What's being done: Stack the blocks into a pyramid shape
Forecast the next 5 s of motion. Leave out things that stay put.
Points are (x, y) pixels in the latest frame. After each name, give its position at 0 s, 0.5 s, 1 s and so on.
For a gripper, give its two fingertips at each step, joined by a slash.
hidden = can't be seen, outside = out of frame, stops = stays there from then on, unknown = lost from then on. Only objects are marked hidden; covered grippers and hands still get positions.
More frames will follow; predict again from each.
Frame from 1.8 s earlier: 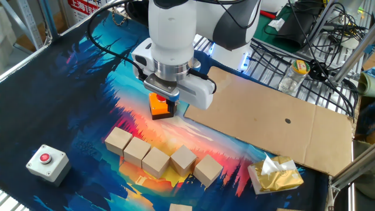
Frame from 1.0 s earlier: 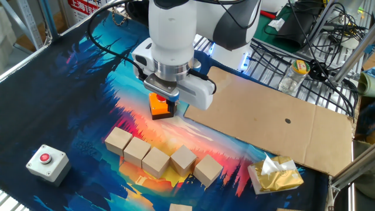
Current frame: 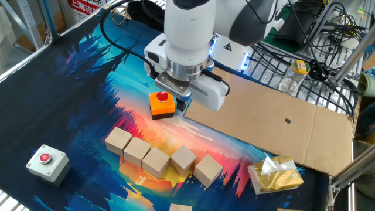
gripper: (181, 109)/(181, 109) (180, 110)/(180, 110) (181, 111)/(181, 111) (181, 111)/(181, 111) (181, 111)/(181, 111) (182, 112)/(182, 112) (182, 111)/(182, 111) (181, 116)/(181, 116) (182, 134)/(182, 134) (182, 147)/(182, 147) (182, 147)/(182, 147)

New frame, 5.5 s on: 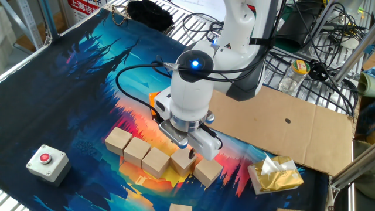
gripper: (182, 147)/(182, 147) (177, 143)/(189, 154) (171, 144)/(191, 163) (175, 148)/(193, 167) (178, 149)/(196, 168) (177, 149)/(195, 168) stops

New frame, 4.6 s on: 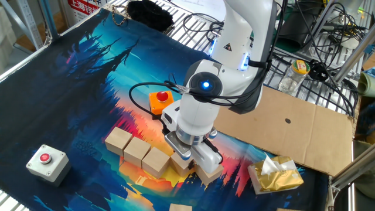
wooden cube block: (182, 161) (182, 161) (183, 159) (180, 152) (176, 145) (163, 142) (149, 144) (140, 144) (131, 141) stops
gripper: (175, 150)/(193, 169) (175, 150)/(193, 169) (179, 152)/(190, 164) (182, 143)/(194, 156) (180, 133)/(193, 146) (155, 133)/(170, 144) (142, 135)/(158, 145) (133, 135)/(149, 145) (125, 134)/(141, 143) stops

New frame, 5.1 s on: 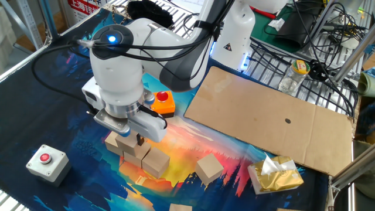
wooden cube block: (129, 141) (129, 141) (128, 141) (125, 137) (124, 134) (125, 135) (125, 136) stops
gripper: (123, 133)/(139, 142) (124, 133)/(139, 143) (125, 132)/(138, 143) (120, 129)/(135, 139) (118, 127)/(133, 136) (120, 128)/(134, 137) (119, 129)/(134, 138) stops

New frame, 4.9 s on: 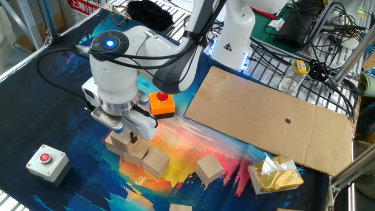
gripper: (119, 131)/(133, 140) (119, 131)/(133, 140) (118, 130)/(134, 141) (115, 123)/(138, 138) (122, 115)/(144, 131) (139, 113)/(159, 131) (148, 115)/(167, 134) stops

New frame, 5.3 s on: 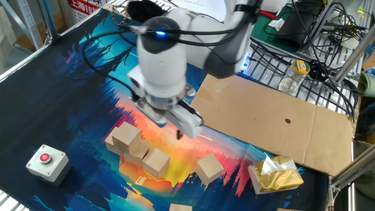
gripper: (158, 119)/(180, 137) (177, 124)/(198, 143) (199, 128)/(218, 150) (213, 138)/(231, 160) (211, 147)/(227, 169) (209, 150)/(225, 172) (207, 155)/(222, 177) (206, 156)/(221, 178) stops

